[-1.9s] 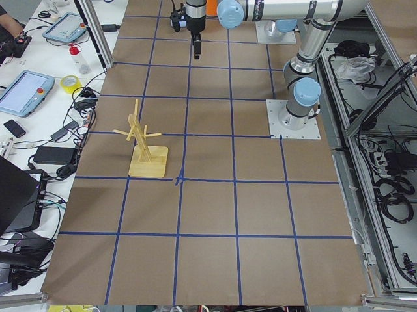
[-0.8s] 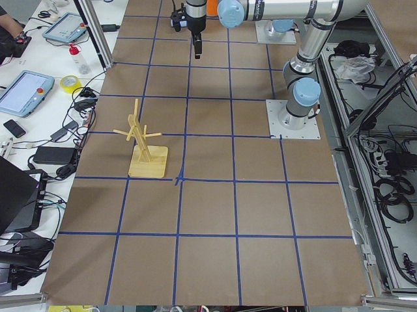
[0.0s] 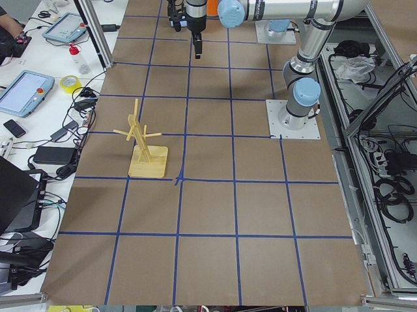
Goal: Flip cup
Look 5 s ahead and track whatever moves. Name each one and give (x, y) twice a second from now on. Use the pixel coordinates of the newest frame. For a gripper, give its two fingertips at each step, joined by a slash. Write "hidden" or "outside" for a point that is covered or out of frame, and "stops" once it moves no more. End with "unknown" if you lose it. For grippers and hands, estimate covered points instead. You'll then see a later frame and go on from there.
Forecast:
light blue cup: (180, 22) (180, 22) (180, 22) (179, 21) (177, 19) (174, 28) (175, 44) (182, 57) (184, 62) (186, 66) (186, 68)
robot's left gripper: (198, 59)/(195, 46) (198, 59)/(195, 46) (198, 59)/(195, 46) (198, 59)/(195, 46) (198, 59)/(195, 46) (198, 60)/(195, 46) (195, 68)/(191, 54) (196, 70)/(192, 56) stops
robot's right gripper: (172, 24)/(174, 16) (173, 27)/(175, 19) (175, 29)/(175, 21) (176, 29)/(176, 22) (174, 26)/(174, 19) (175, 34)/(170, 28) (182, 52)/(173, 46) (193, 65)/(180, 62) (195, 70)/(182, 68) stops

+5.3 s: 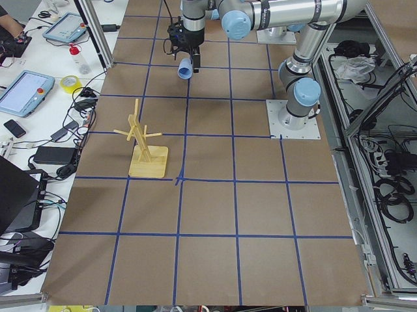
light blue cup: (185, 69) (185, 69) (185, 69) (186, 69) (185, 70) (185, 71) (185, 71) (180, 69) (173, 69) (162, 77) (156, 89)
robot's left gripper: (196, 73)/(193, 59) (190, 75)/(188, 60) (185, 77)/(184, 61) (181, 79)/(180, 63) (183, 77)/(181, 62) (184, 74)/(183, 60) (186, 70)/(185, 62) (181, 64)/(180, 62) (174, 63)/(174, 62) (162, 68)/(162, 67) (156, 87)/(156, 86)
robot's right gripper: (192, 64)/(177, 61) (187, 38)/(174, 32) (197, 1)/outside outside outside stops

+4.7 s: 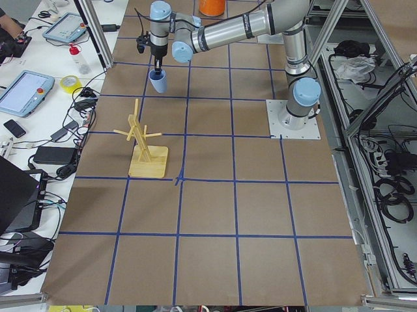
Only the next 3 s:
light blue cup: (158, 81) (155, 95) (154, 104) stops
robot's left gripper: (158, 75)/(158, 75) (155, 92)/(156, 92) (154, 98)/(154, 96) (159, 92)/(160, 80) (179, 68)/(178, 55) (194, 59)/(193, 46) (198, 59)/(197, 46)

